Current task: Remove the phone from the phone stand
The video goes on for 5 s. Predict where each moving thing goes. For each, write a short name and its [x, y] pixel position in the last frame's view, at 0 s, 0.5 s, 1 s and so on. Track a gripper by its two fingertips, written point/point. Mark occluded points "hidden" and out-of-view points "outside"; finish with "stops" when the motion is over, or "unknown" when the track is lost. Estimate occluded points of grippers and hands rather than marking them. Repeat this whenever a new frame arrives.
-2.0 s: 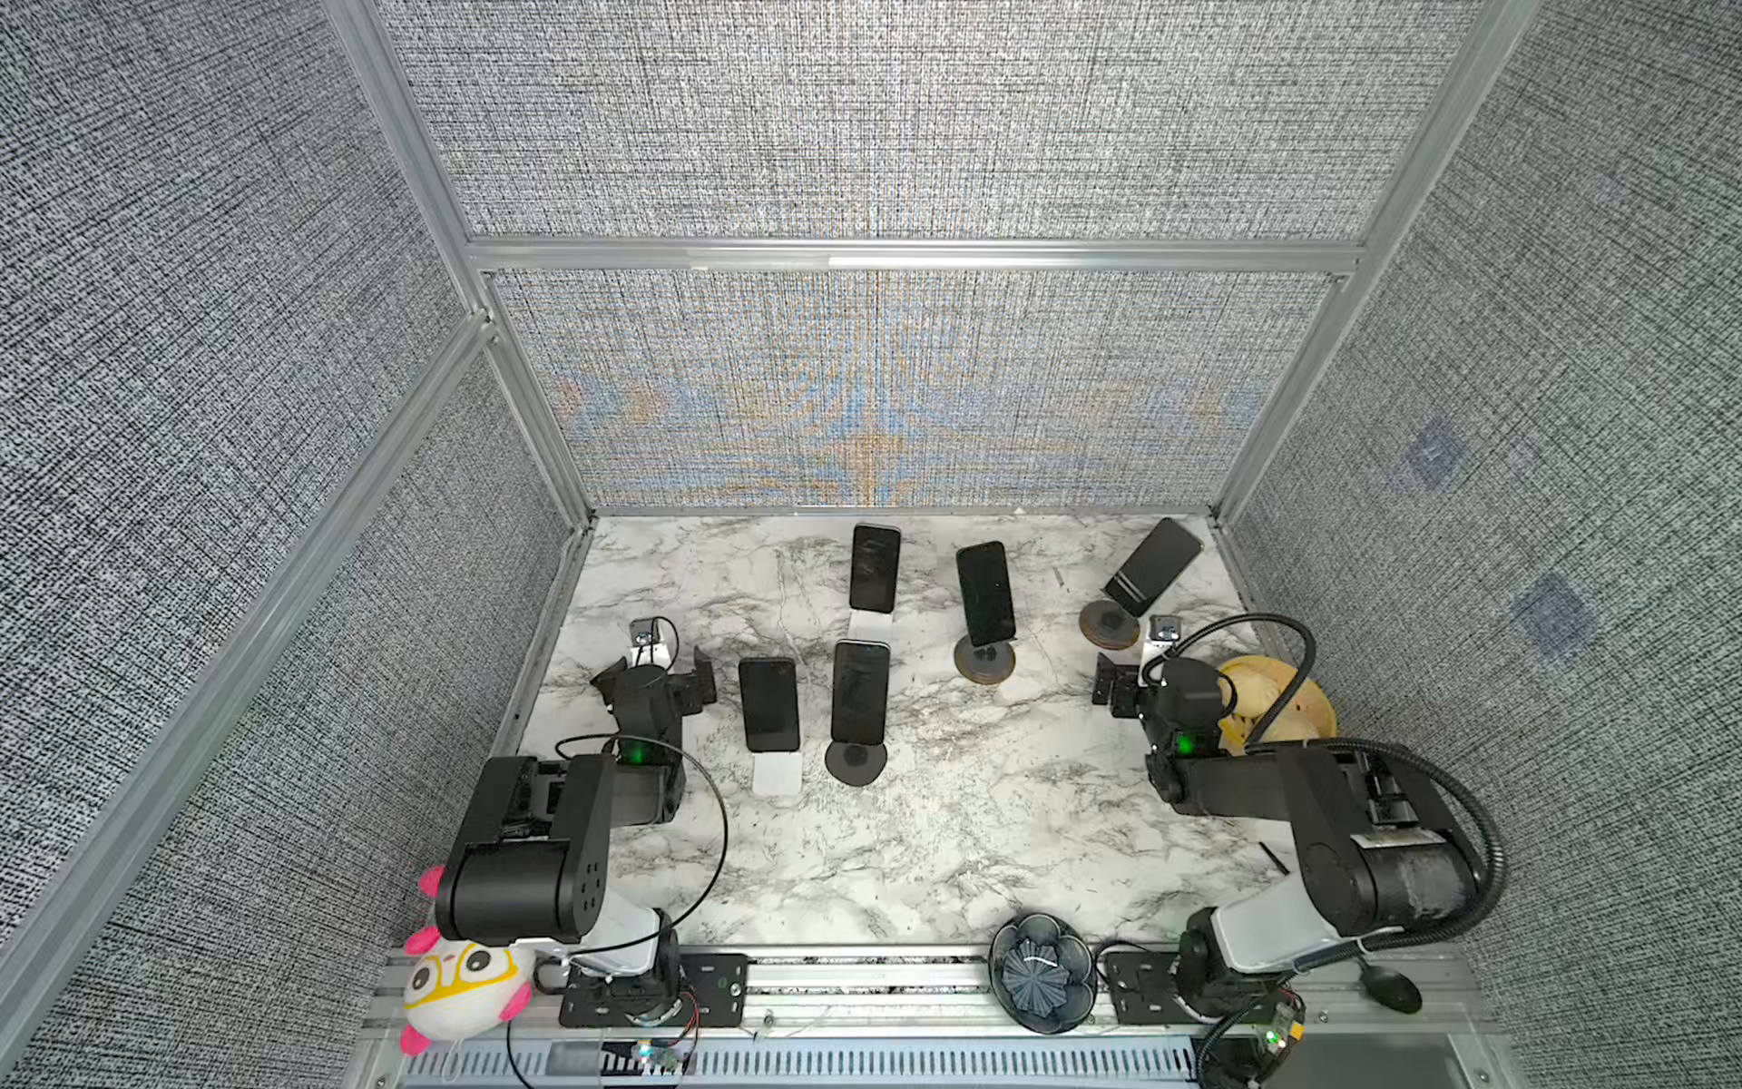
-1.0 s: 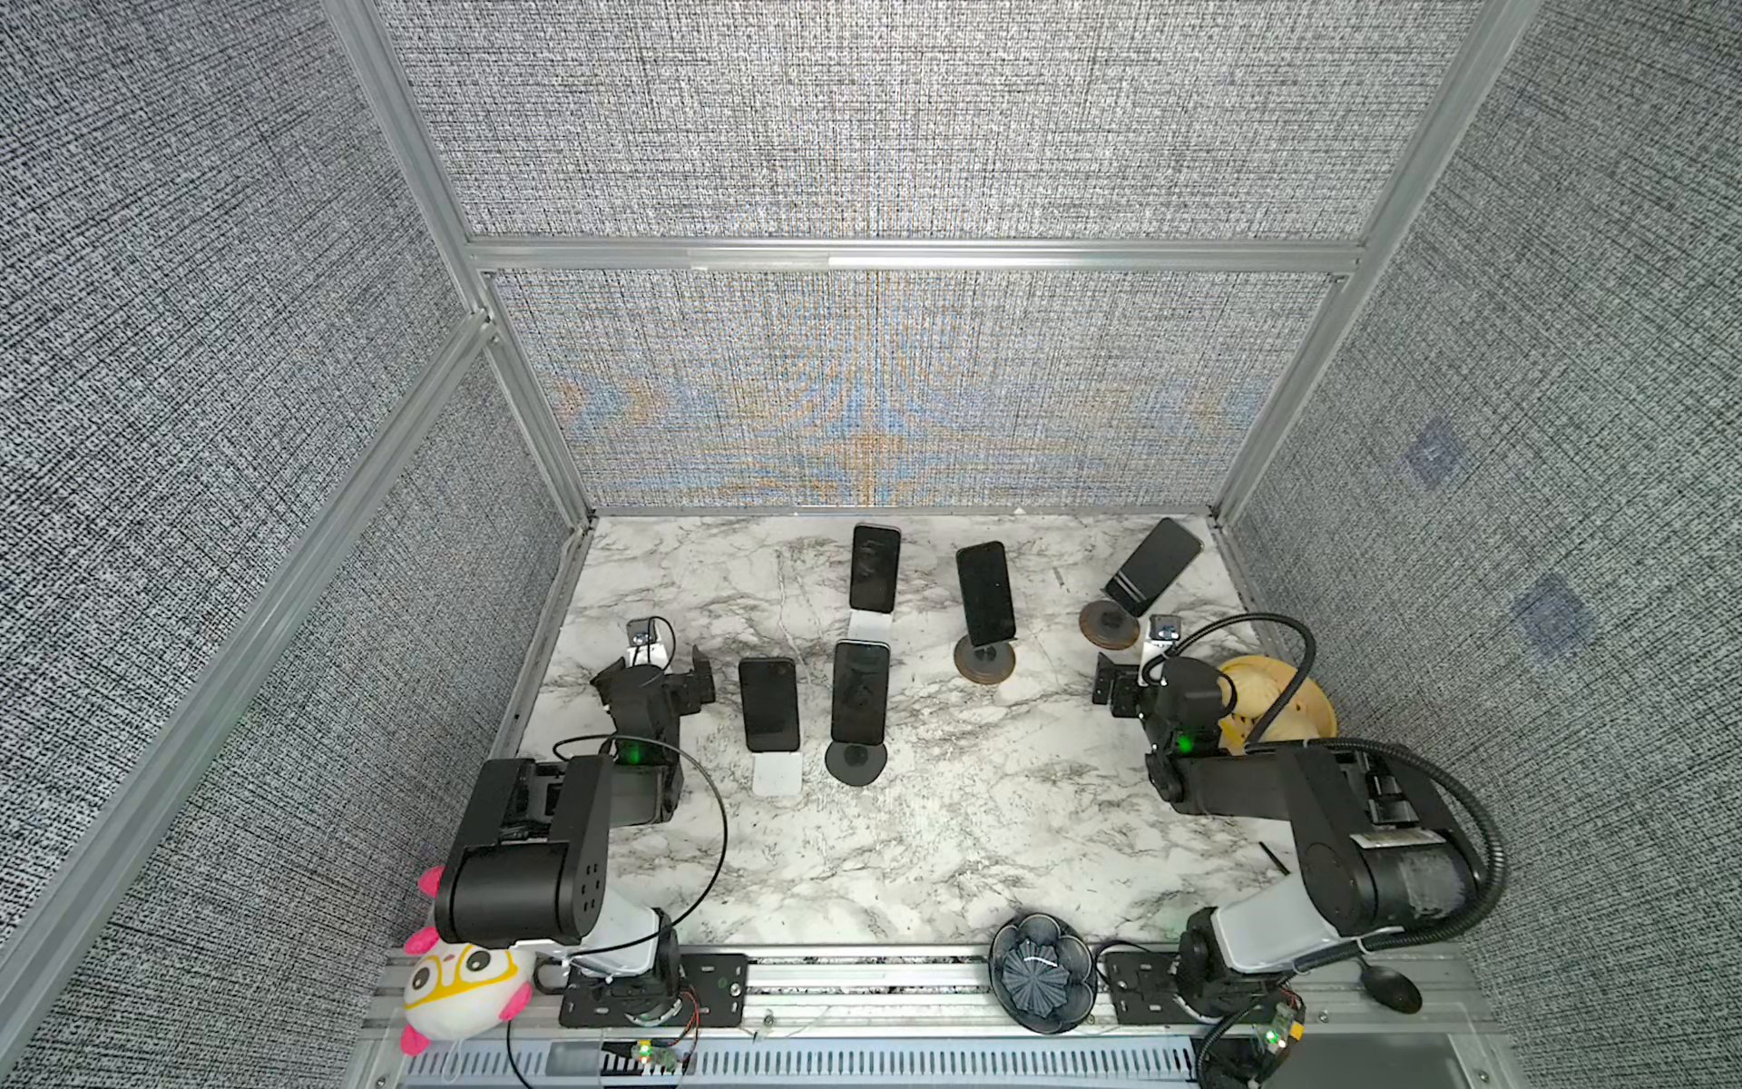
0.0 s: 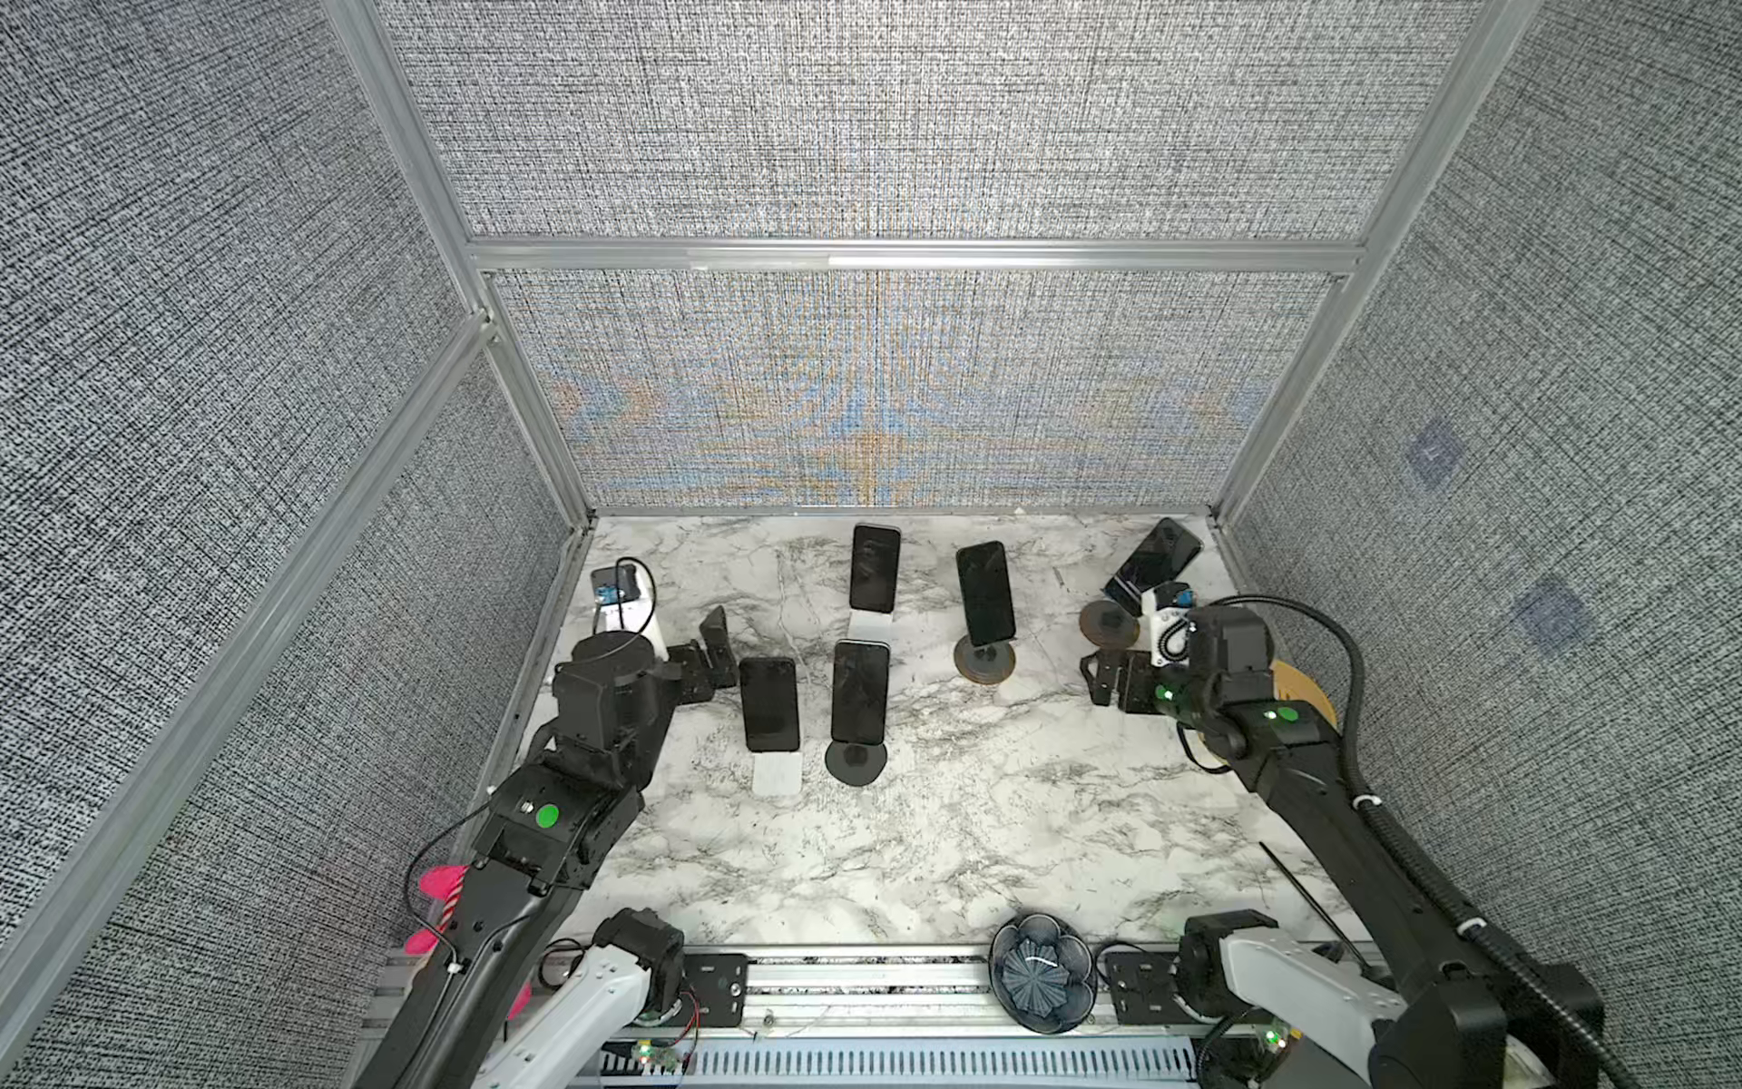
black smartphone: [860, 692] [860, 692] [860, 692] [860, 692] [860, 692] [860, 692] [860, 692] [860, 689] [874, 677] [892, 666] [907, 656]
robot's left gripper: [637, 624]/[723, 612] [806, 635]/[887, 650] [825, 661]/[900, 670] [823, 675]/[896, 677] [825, 685]/[893, 685] [832, 685]/[893, 686] [831, 687]/[887, 687] [830, 683]/[883, 683] [850, 649]/[906, 649] [877, 651]/[929, 644] [886, 651]/[935, 643]
robot's right gripper: [1083, 663]/[1148, 667] [1050, 688]/[1108, 691] [1050, 691]/[1107, 695] [1058, 692]/[1114, 698] [1060, 697]/[1117, 704] [1060, 699]/[1117, 706] [1061, 699]/[1117, 706] [1058, 699]/[1113, 705] [1016, 719]/[1046, 710] [934, 713]/[947, 701] [918, 687]/[925, 682]

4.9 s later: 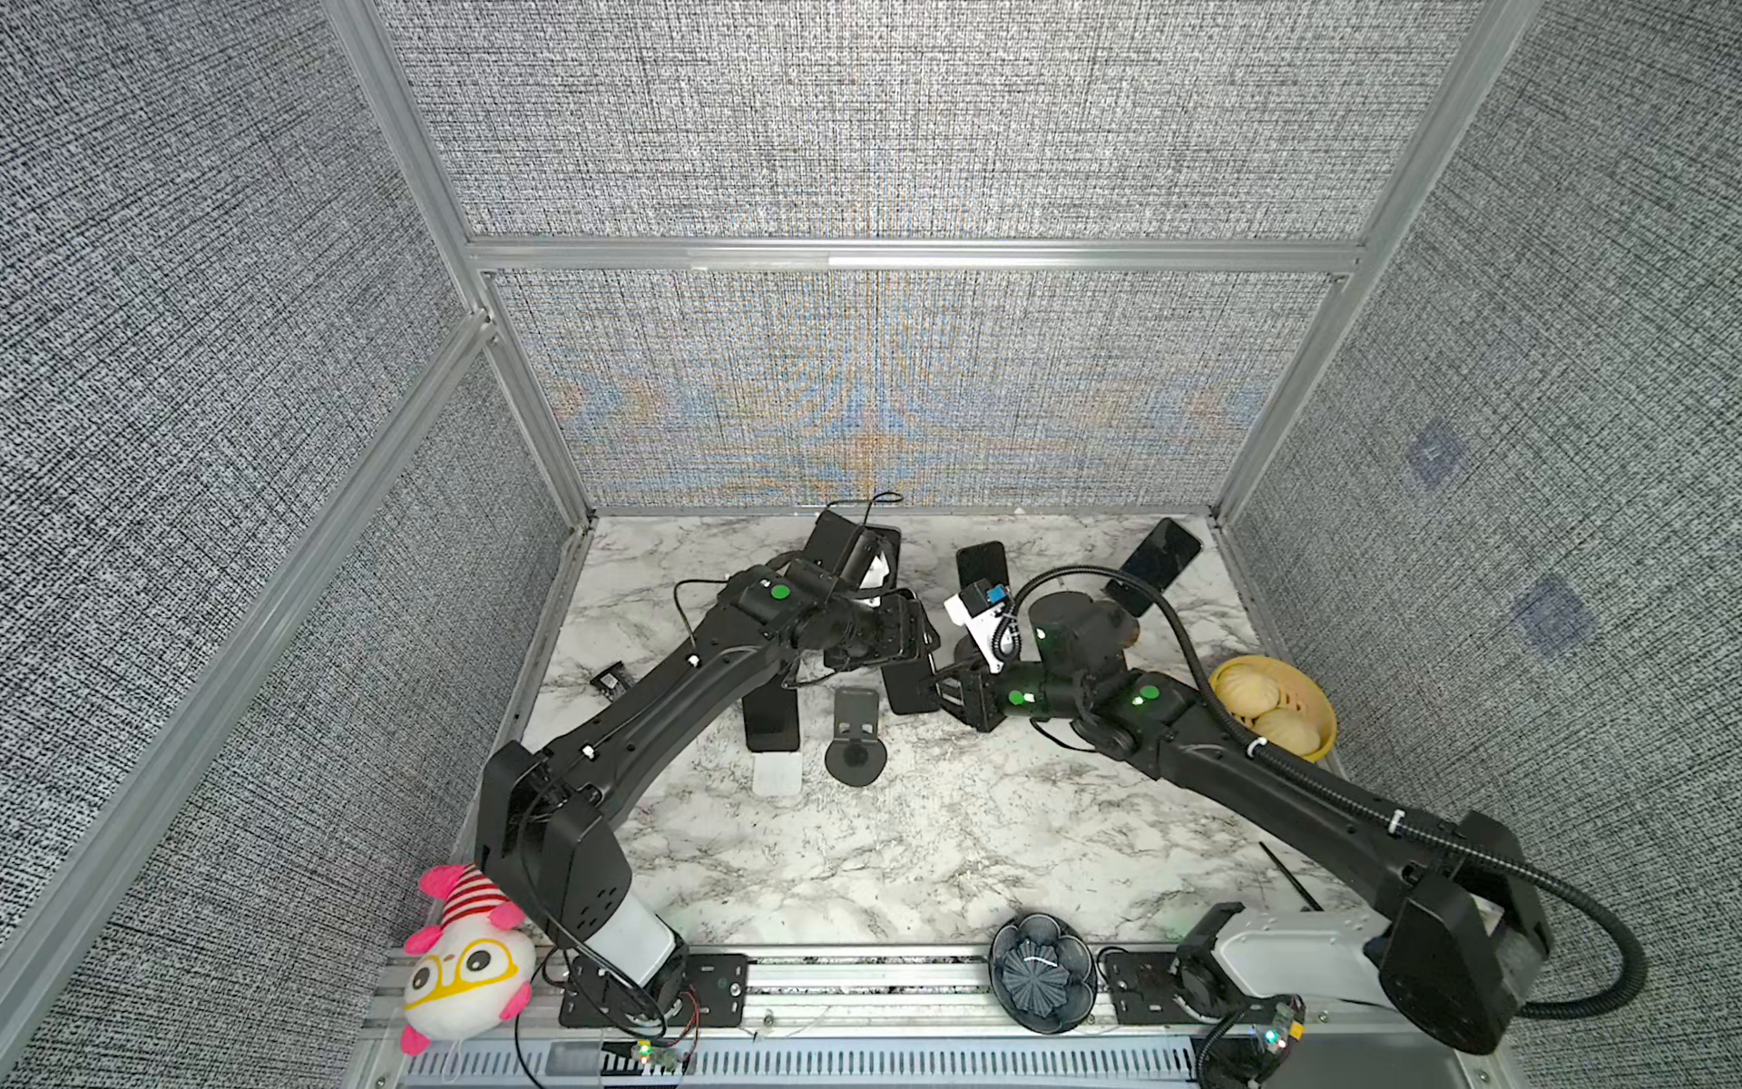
black smartphone: [906, 656] [910, 656] [973, 657] [1108, 702] [1104, 693] [1092, 708] [1086, 715] [1094, 717] stops
robot's left gripper: [886, 651]/[936, 642] [886, 652]/[936, 644] [859, 613]/[927, 607] [828, 602]/[894, 598] [823, 622]/[886, 617] [824, 626]/[886, 618] [824, 625]/[885, 617] [823, 626]/[883, 619] [823, 626]/[882, 618] [800, 629]/[863, 620] [713, 652]/[790, 644]
robot's right gripper: [918, 687]/[927, 681] [922, 686]/[923, 685] [995, 687]/[996, 687] [1121, 729]/[1123, 730] [1120, 714]/[1121, 715] [1109, 733]/[1110, 733] [1098, 742]/[1098, 743] [1103, 746]/[1109, 752] [1109, 748]/[1129, 763] [1091, 726]/[1155, 751] [1079, 726]/[1144, 749]

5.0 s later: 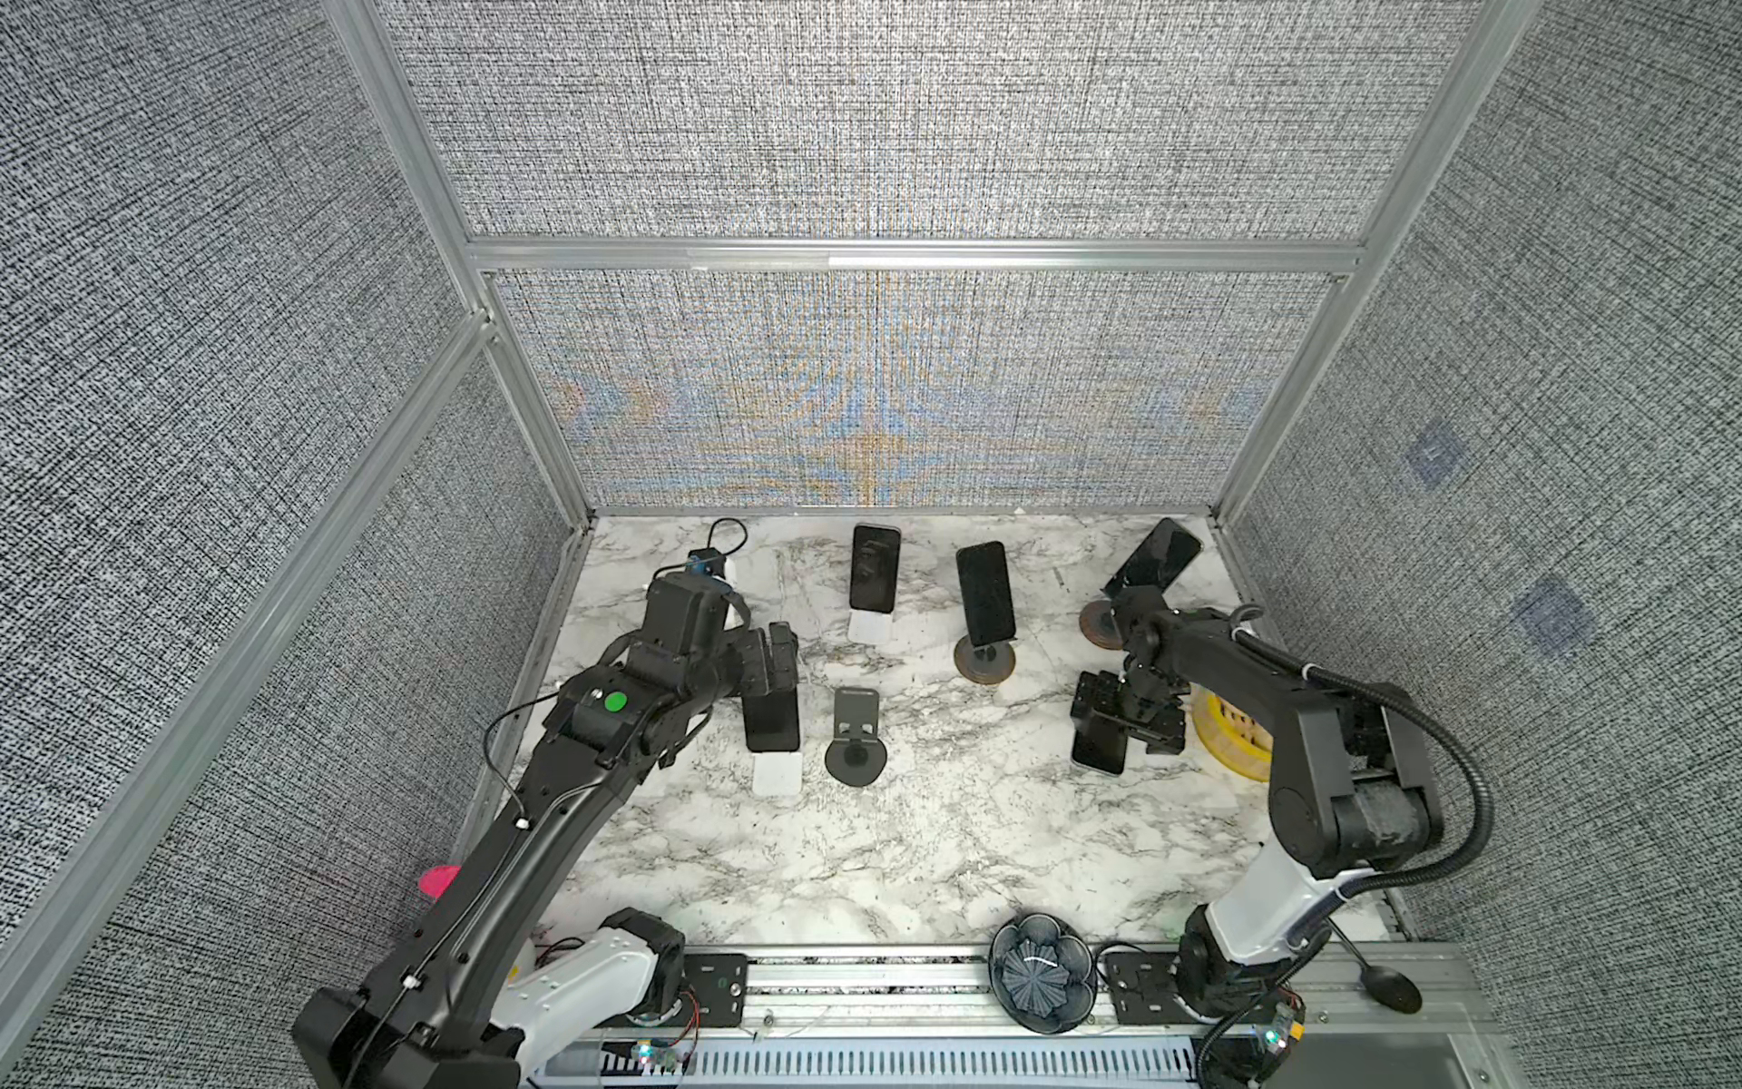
black smartphone: [770, 702] [770, 702] [770, 702] [770, 702] [770, 702] [770, 702] [770, 702] [773, 702] [775, 683] [779, 650] [827, 624]
robot's left gripper: [718, 648]/[794, 641] [684, 700]/[761, 690] [683, 714]/[760, 704] [708, 731]/[780, 720] [722, 717]/[792, 708] [733, 710]/[802, 702] [741, 708]/[803, 704] [747, 705]/[799, 702] [746, 696]/[798, 694] [729, 650]/[788, 650] [806, 618]/[862, 624]
robot's right gripper: [1081, 725]/[1146, 749] [1072, 729]/[1132, 747] [1075, 739]/[1123, 747] [1054, 743]/[1119, 748] [1056, 712]/[1122, 720] [1056, 707]/[1123, 715] [1057, 709]/[1124, 716] [1057, 706]/[1123, 714] [1057, 707]/[1124, 714] [1057, 702]/[1123, 708] [1026, 700]/[1077, 709]

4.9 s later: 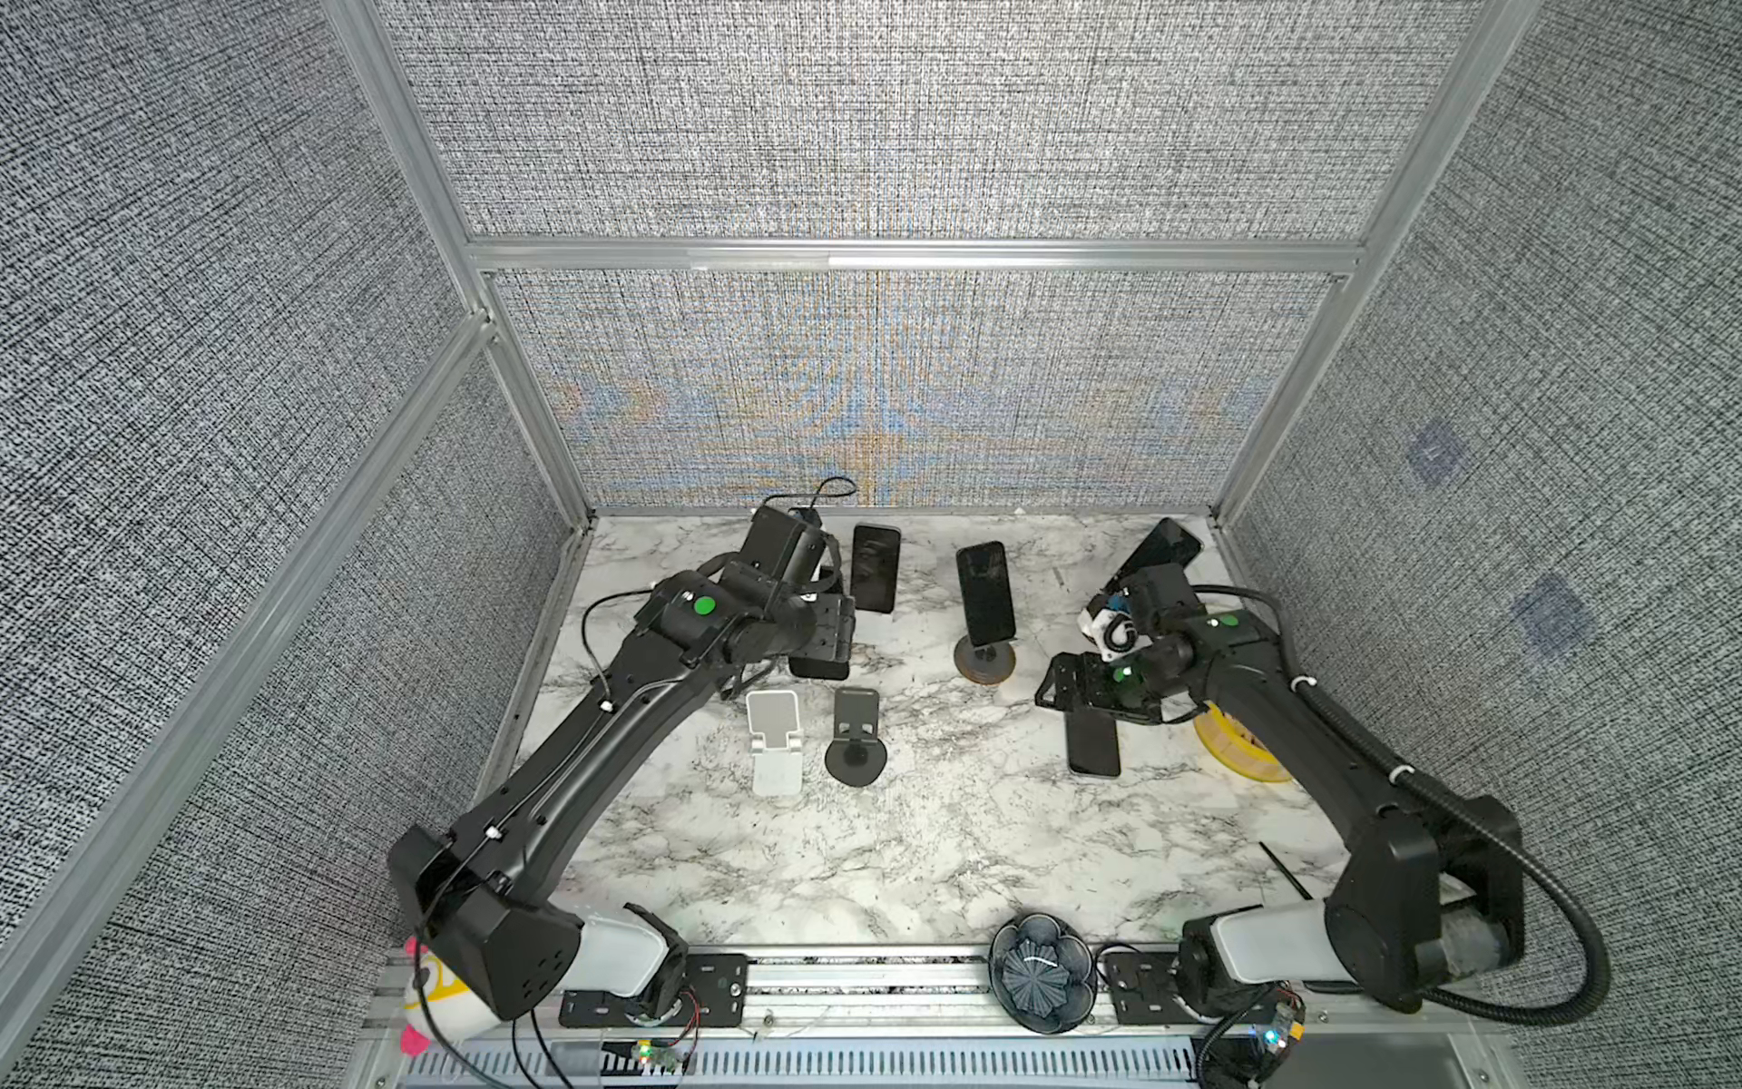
black smartphone: [822, 623] [857, 631] [882, 637] [882, 637] [887, 637] [977, 661] [1066, 719] [1048, 719] stops
robot's left gripper: [793, 618]/[850, 625] [859, 632]/[911, 632] [862, 635]/[912, 630] [863, 638]/[912, 632] [863, 633]/[913, 627] [847, 626]/[904, 618] [836, 625]/[893, 618] stops
robot's right gripper: [1038, 700]/[1097, 710] [928, 671]/[940, 669] [898, 664]/[912, 660] [901, 664]/[901, 664] [902, 661]/[902, 661] [984, 684]/[984, 684] [1081, 743]/[1083, 743] [1064, 739]/[1066, 739] [1057, 744]/[1058, 744] [1057, 748]/[1061, 750] [1065, 754]/[1075, 758]

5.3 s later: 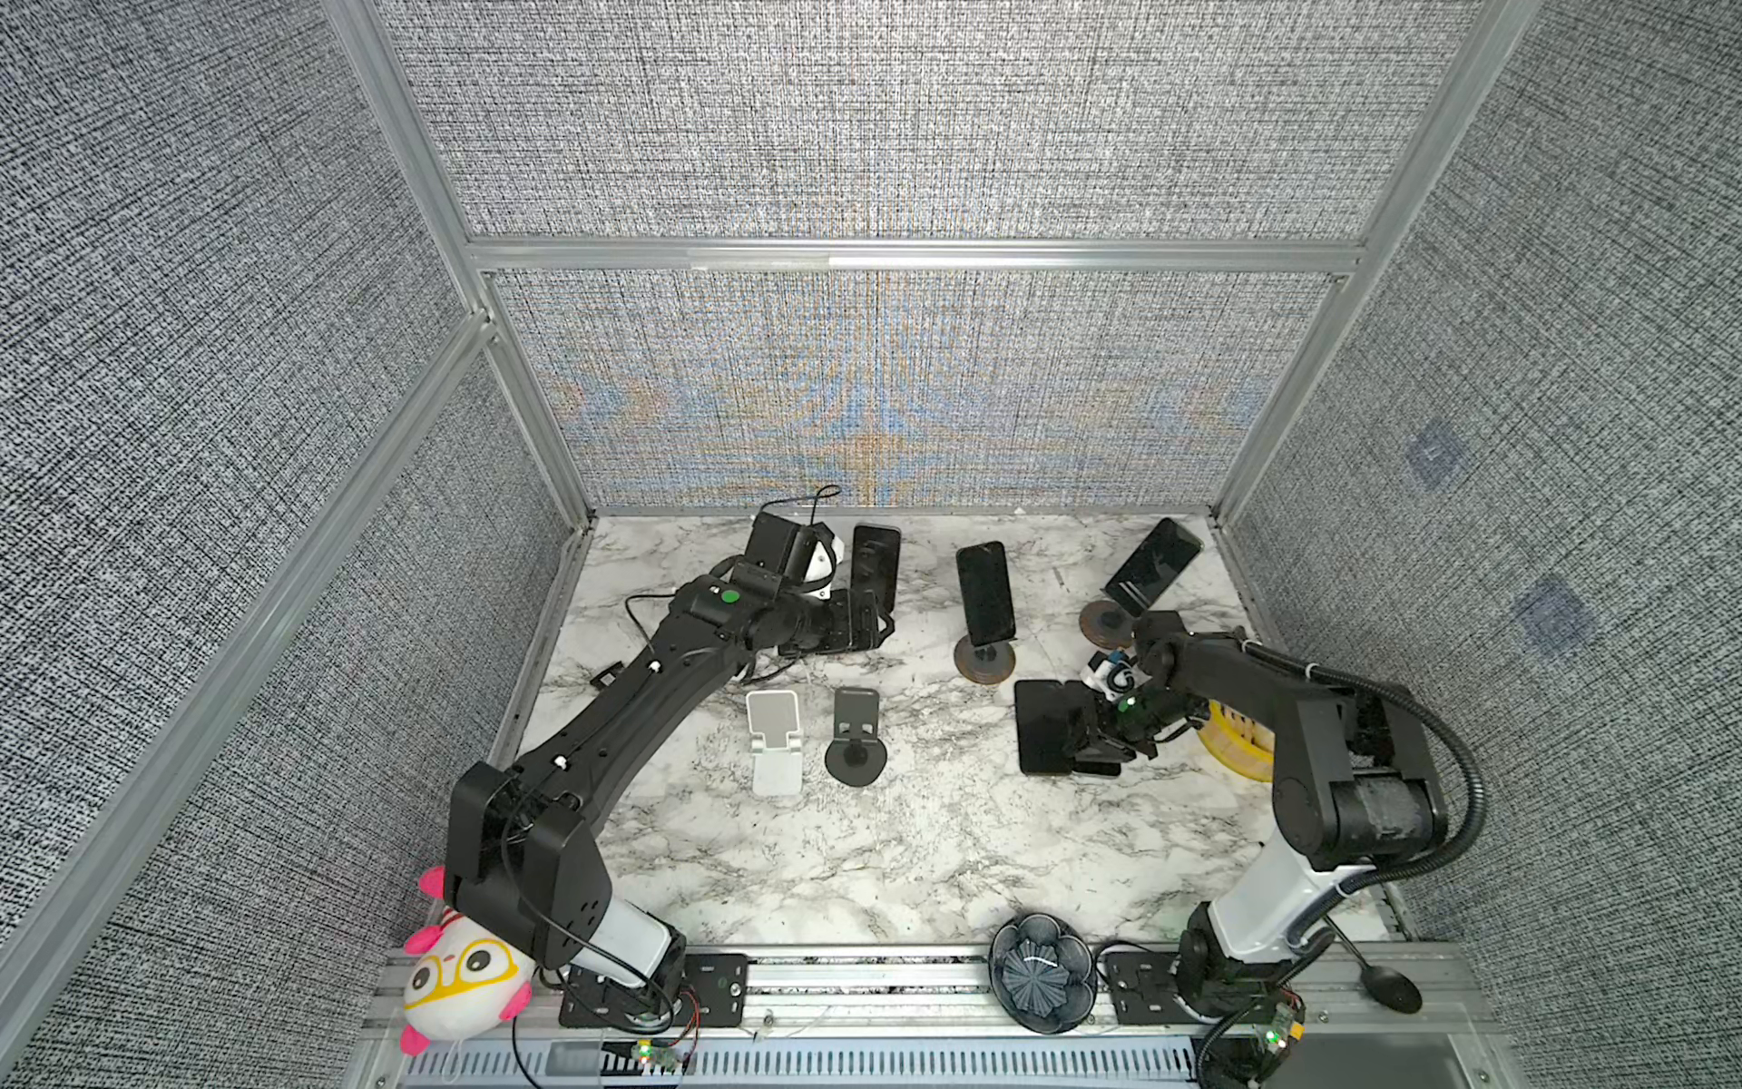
robot's left gripper: [837, 635]/[892, 627] [839, 634]/[894, 626] [838, 637]/[893, 629] [837, 635]/[892, 627] [826, 610]/[886, 606] [767, 582]/[839, 589] [758, 601]/[828, 609] stops
robot's right gripper: [1065, 752]/[1075, 756] [1063, 747]/[1076, 751] [1054, 748]/[1067, 753] [1064, 730]/[1077, 734] [1039, 676]/[1087, 670] [1098, 606]/[1170, 625] [1093, 571]/[1154, 599] [966, 600]/[1026, 589] [954, 599]/[1008, 587] stops

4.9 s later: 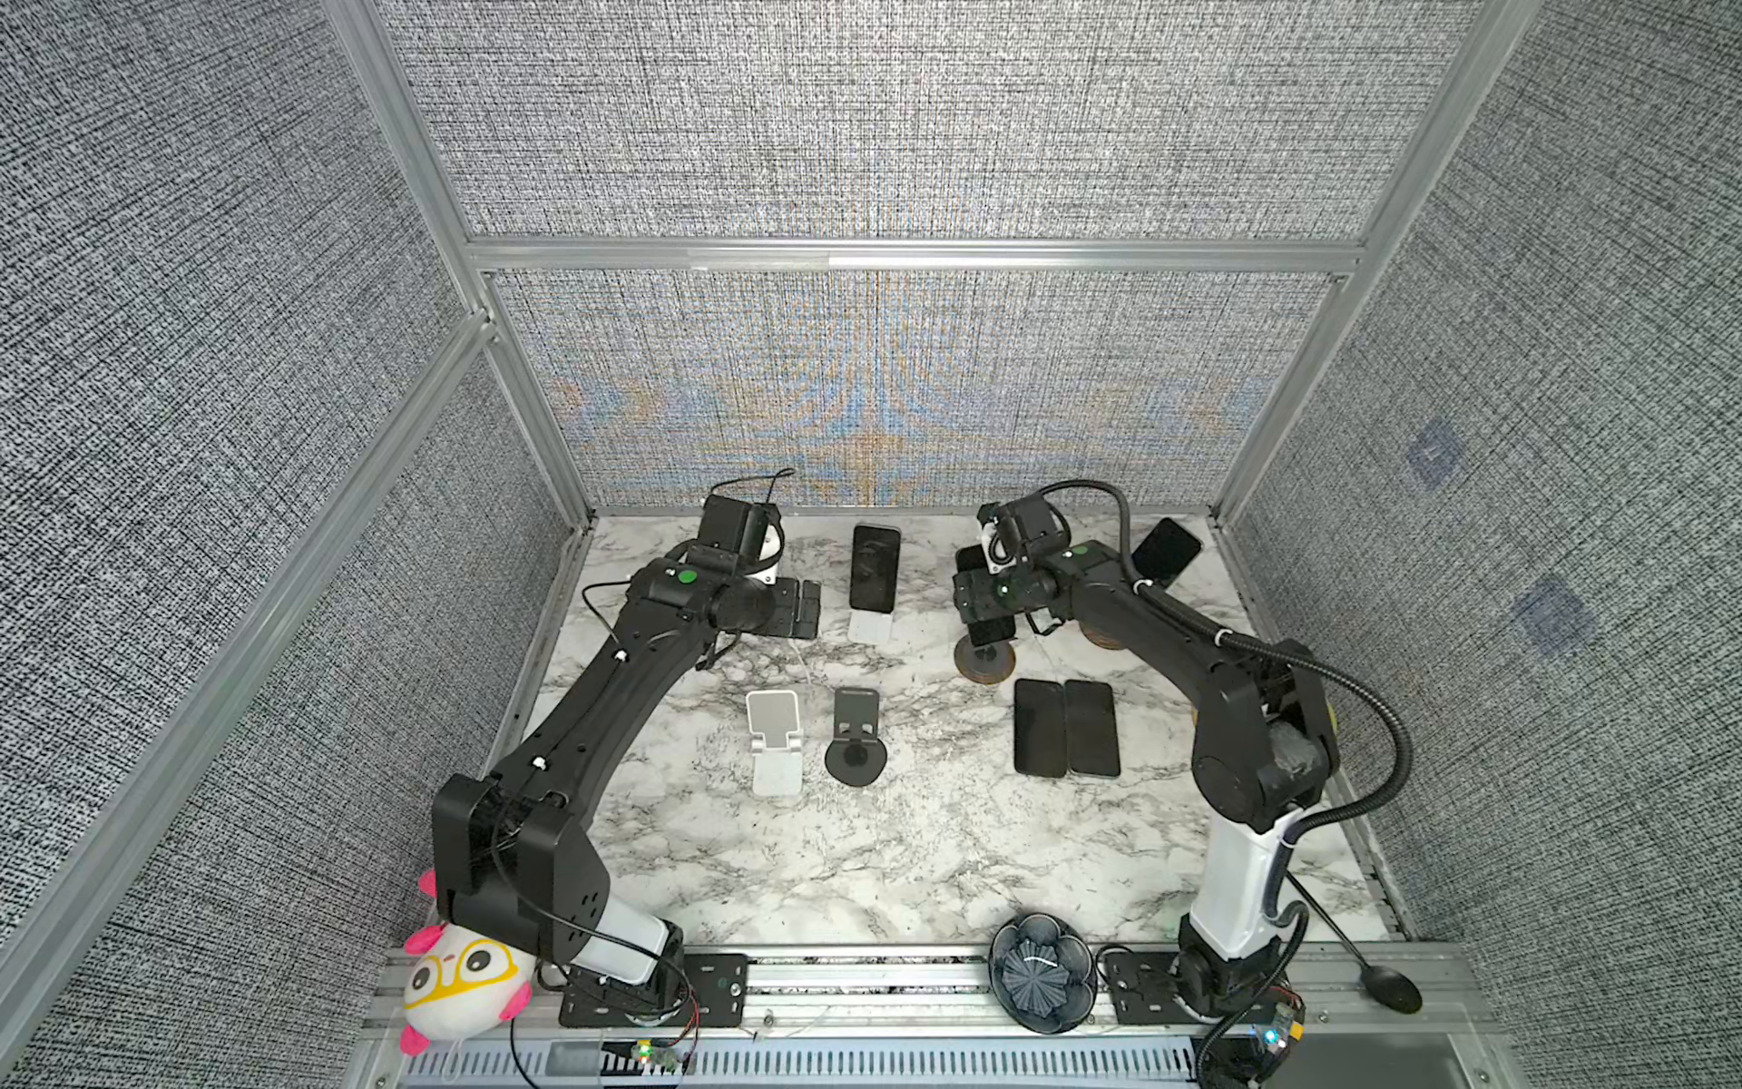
black smartphone: [985, 591] [985, 591] [985, 591] [985, 591] [996, 591] [1008, 614] [998, 671] [987, 729] stops
robot's right gripper: [958, 599]/[1011, 589] [961, 598]/[1008, 589] [962, 597]/[1013, 588] [962, 601]/[1007, 593] [967, 595]/[1009, 589] [1010, 619]/[1057, 617] [986, 723]/[1032, 729] [963, 743]/[1007, 751] [965, 737]/[1011, 746] [963, 721]/[1016, 730] [1001, 660]/[1053, 662]

